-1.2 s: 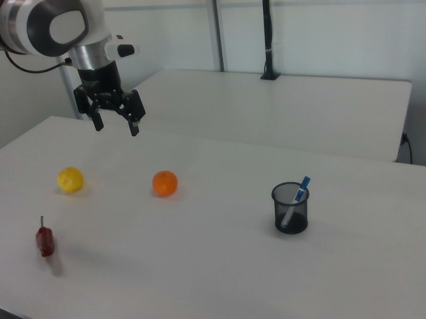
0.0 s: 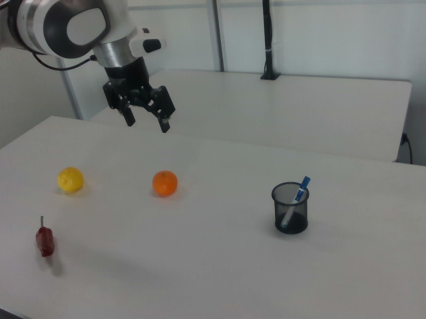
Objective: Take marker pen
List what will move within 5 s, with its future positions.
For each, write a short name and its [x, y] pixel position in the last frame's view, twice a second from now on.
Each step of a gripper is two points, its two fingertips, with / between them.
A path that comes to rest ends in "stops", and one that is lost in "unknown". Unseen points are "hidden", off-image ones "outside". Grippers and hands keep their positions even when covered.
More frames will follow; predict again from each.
blue and white marker pen: [296, 202] [296, 202] [296, 202] [296, 202] [296, 202] [296, 202] [296, 203] [297, 204] [298, 206] [297, 191] [294, 161]
black mesh pen holder: [290, 207] [290, 207] [290, 207] [290, 207] [290, 207] [290, 207] [291, 209] [293, 211] [295, 213] stops
gripper: [166, 130]/[134, 125] [207, 121]/[176, 116] [250, 127]/[221, 121] [279, 139]/[258, 133] [301, 157]/[281, 150] [314, 183]/[294, 176] [319, 189]/[300, 181] [320, 187]/[301, 178] [315, 184]/[307, 180] [313, 181]/[308, 178] [316, 143]/[310, 140]

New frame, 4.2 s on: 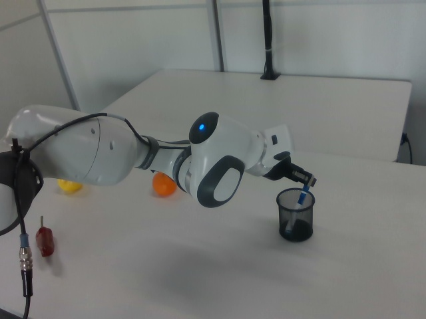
blue and white marker pen: [298, 207] [295, 177] [292, 147] [258, 133] [180, 142] [144, 167] [109, 193] [99, 207] [104, 214] [109, 216] [110, 216]
gripper: [313, 182]/[308, 180] [315, 168]/[309, 166] [315, 119]/[310, 117] [284, 95]/[279, 93] [202, 119]/[196, 117] [140, 155]/[134, 153] [119, 182]/[114, 180] [116, 193]/[111, 191] [125, 192]/[105, 185] [133, 169]/[107, 160] [131, 141]/[103, 130]

